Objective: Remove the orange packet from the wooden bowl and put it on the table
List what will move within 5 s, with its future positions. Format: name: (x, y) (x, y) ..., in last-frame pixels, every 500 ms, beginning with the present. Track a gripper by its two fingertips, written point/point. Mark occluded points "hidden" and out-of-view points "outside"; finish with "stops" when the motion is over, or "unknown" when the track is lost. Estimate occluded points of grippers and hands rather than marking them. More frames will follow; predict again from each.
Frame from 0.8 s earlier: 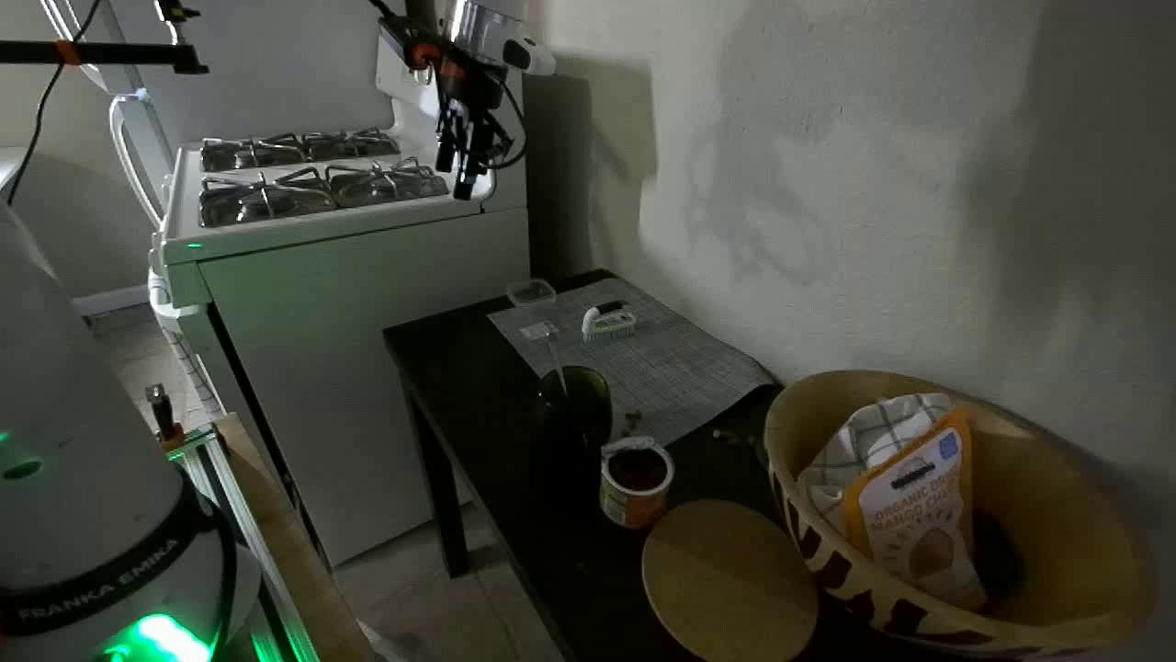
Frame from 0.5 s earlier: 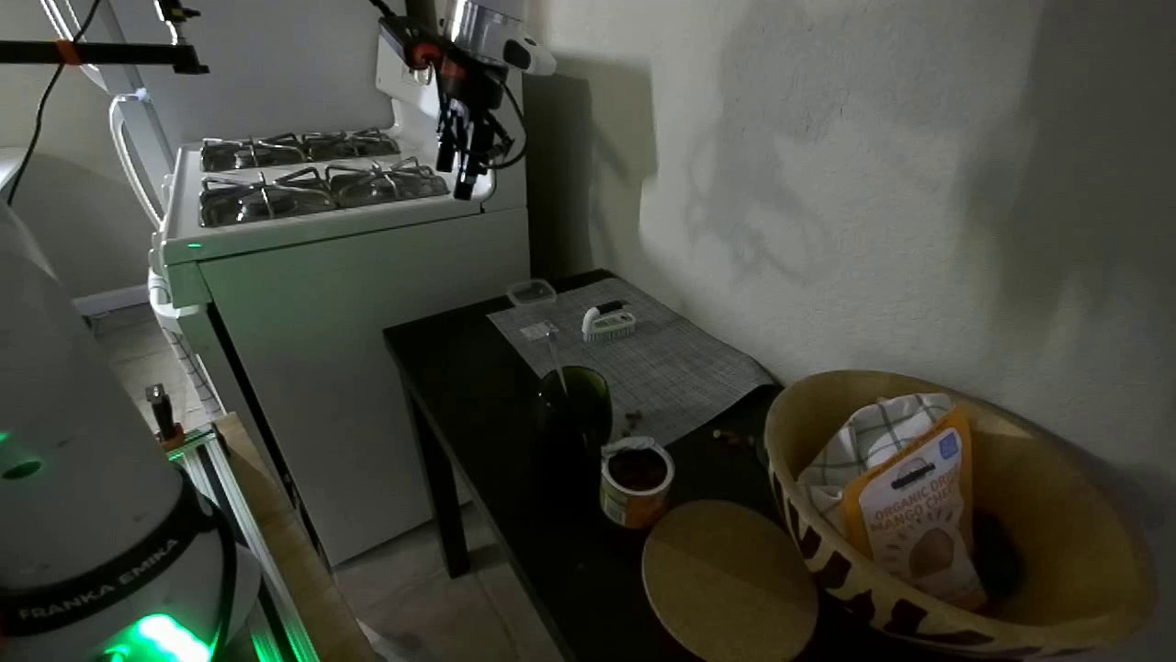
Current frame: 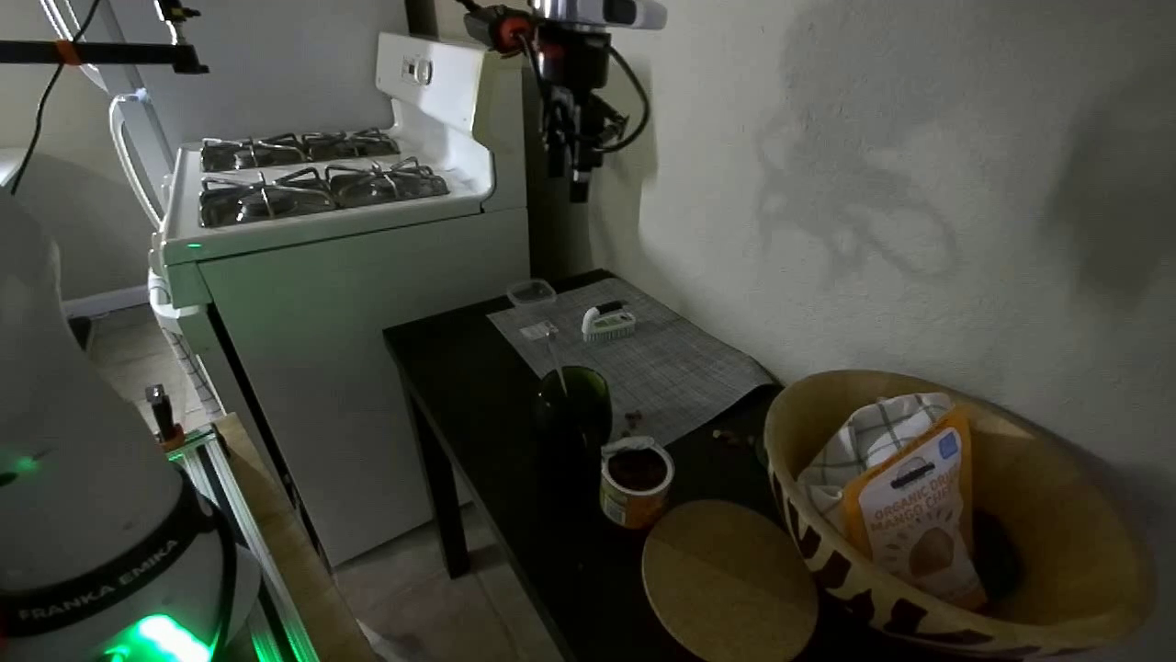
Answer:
orange snack packet: (917, 515) (917, 515) (917, 515) (917, 515) (917, 515) (917, 515) (920, 517) (933, 524) (945, 531) (880, 449) (763, 309)
gripper: (581, 202)/(558, 179) (712, 252)/(684, 224) (806, 372)/(769, 323) (949, 390)/(890, 349) (978, 388)/(900, 344) (990, 453)/(890, 396) (963, 492)/(883, 433) (958, 504)/(908, 465) (939, 490)/(935, 486) (998, 437)/(995, 436) (906, 222)/(903, 221)

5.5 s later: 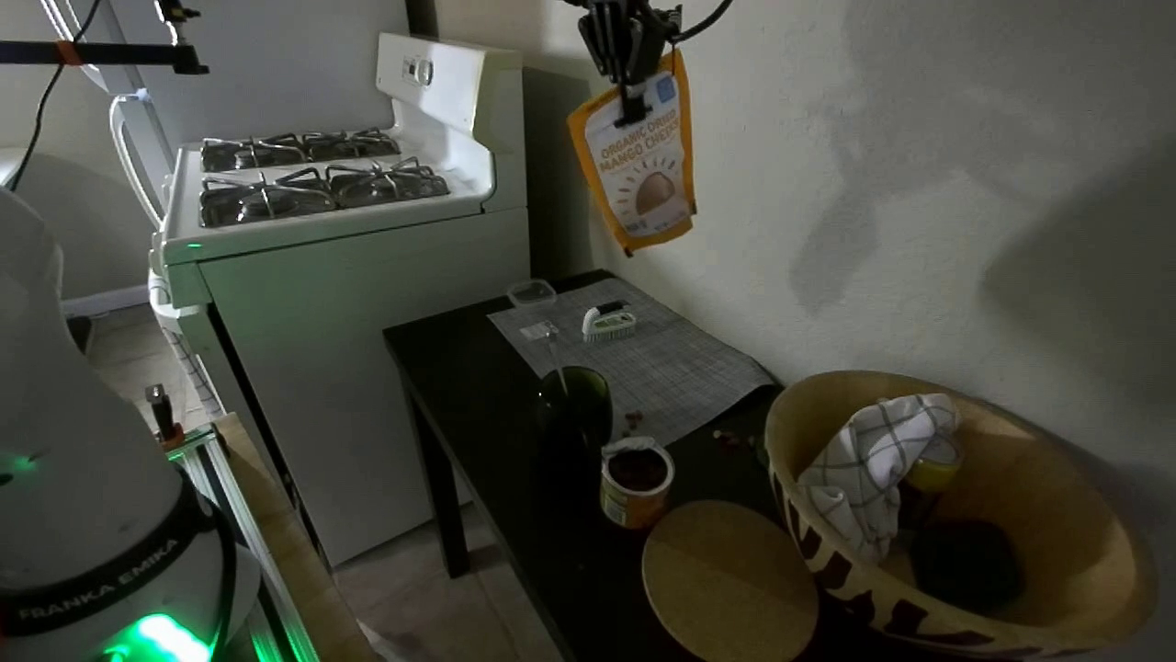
orange snack packet: (638, 160) (636, 161) (605, 170) (578, 192) (574, 211) (581, 229) (590, 245) (592, 253) stops
gripper: (639, 121)/(638, 121) (636, 124)/(635, 124) (597, 137)/(596, 136) (570, 170)/(569, 169) (572, 172)/(571, 171) (584, 208)/(584, 207) (590, 220)/(590, 219) (590, 229)/(590, 228) (594, 237)/(594, 236) (593, 247)/(596, 232) (587, 208)/(586, 175)

